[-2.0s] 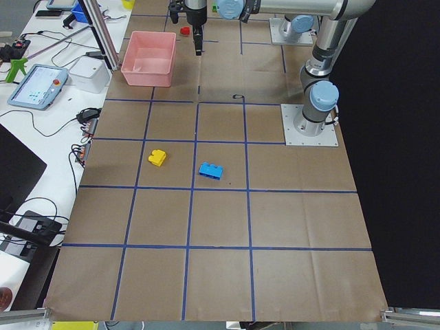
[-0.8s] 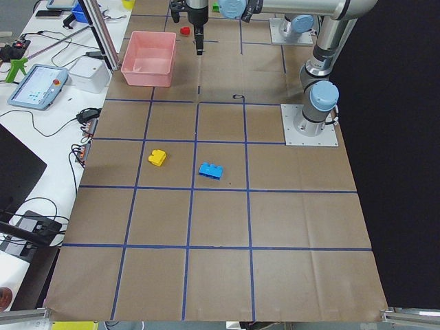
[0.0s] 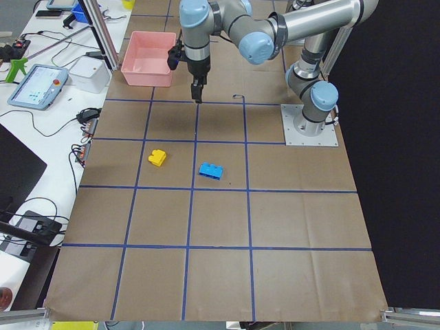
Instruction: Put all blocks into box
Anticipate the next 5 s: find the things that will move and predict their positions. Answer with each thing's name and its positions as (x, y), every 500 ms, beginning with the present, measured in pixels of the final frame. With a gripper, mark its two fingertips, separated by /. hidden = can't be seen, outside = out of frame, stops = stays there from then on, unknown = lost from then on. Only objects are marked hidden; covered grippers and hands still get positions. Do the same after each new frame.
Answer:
blue block: (211, 171) (211, 171) (211, 171) (211, 171) (211, 171) (211, 171) (211, 172) (210, 172) (209, 172) (204, 169) (191, 157)
robot's left gripper: (199, 103)/(204, 86) (207, 149)/(215, 129) (200, 164)/(207, 145) (196, 170)/(204, 152) (200, 174)/(207, 157) (202, 175)/(209, 158) (206, 179)/(212, 162) (207, 179)/(213, 163) (208, 176)/(212, 166) (208, 173)/(209, 170) (205, 172)/(206, 170)
robot's right gripper: outside outside outside outside outside (213, 1)/outside (213, 5)/outside (216, 7)/outside (217, 9)/(218, 2) stops

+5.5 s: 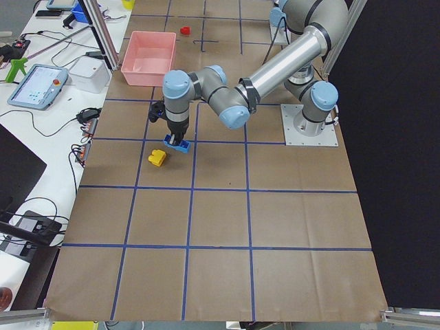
blue block: (177, 144) (168, 114) (159, 85) (150, 56) (150, 61) (150, 67) hidden hidden hidden hidden hidden
robot's left gripper: (179, 146)/(180, 145) (155, 103)/(156, 102) (148, 62)/(148, 61) (152, 57)/(152, 56) (153, 63)/(152, 61) (151, 62)/(149, 52) (144, 60)/(142, 45) (141, 80)/(143, 64) (144, 118)/(144, 100) (150, 133)/(140, 117) (160, 144)/(142, 135)
robot's right gripper: outside outside outside outside (182, 1)/outside (174, 7)/(174, 4) (161, 14)/(161, 13) (153, 31)/(152, 29) (154, 37)/(152, 34) (155, 25)/(153, 20) (167, 1)/outside

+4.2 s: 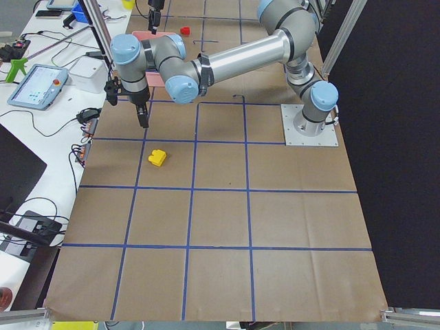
yellow block: (157, 157) (157, 157) (157, 157) (157, 157) (157, 158) (156, 158) (155, 157) (152, 154) (146, 146) (139, 137) (132, 101)
red block: (185, 31) (185, 31) (185, 31) (185, 31) (185, 31) (185, 31) (185, 31) (184, 30) (182, 26) (180, 22) (171, 11)
robot's left gripper: (146, 127)/(144, 108) (153, 137)/(138, 124) (161, 150)/(143, 142) (161, 157)/(144, 149) (161, 161)/(144, 154) (163, 158)/(146, 151) (164, 159)/(148, 153) (161, 157)/(151, 153) (158, 154)/(147, 149) (148, 140)/(136, 134) (141, 102)/(130, 94)
robot's right gripper: (154, 35)/(151, 32) (159, 14)/(158, 8) outside (175, 14)/(174, 4) (184, 25)/(183, 16) (190, 30)/(189, 22) (189, 33)/(189, 24) (187, 36)/(187, 28) (188, 35)/(188, 32) (184, 27)/(184, 24) (174, 14)/(174, 11)

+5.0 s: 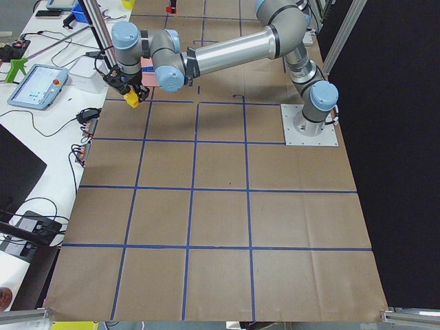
yellow block: (131, 98) (136, 88) (140, 78) (145, 68) (150, 60) (153, 55) (152, 59) (151, 62) stops
red block: (170, 10) (165, 25) (159, 40) (153, 55) (145, 55) (140, 55) stops
robot's left gripper: (141, 99)/(130, 92) (142, 88)/(134, 79) (145, 82)/(140, 72) (149, 73)/(147, 63) (153, 64)/(151, 54) (156, 61)/(155, 52) (152, 64)/(150, 55) (147, 60)/(145, 47) (153, 56)/(153, 42) (180, 61)/(183, 48) (199, 59)/(202, 45)
robot's right gripper: (174, 14)/(174, 11) (162, 28)/(162, 26) (152, 38)/(153, 37) (152, 35)/(153, 33) (151, 29)/(151, 26) (155, 9)/(155, 3) outside outside (212, 3)/outside (217, 5)/outside outside

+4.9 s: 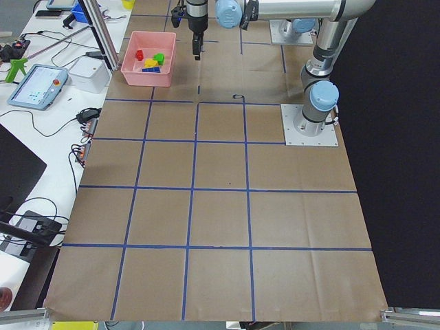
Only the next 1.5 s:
robot's left gripper: (197, 61)/(200, 47) (201, 55)/(204, 41) (198, 52)/(203, 39) (196, 51)/(201, 38)

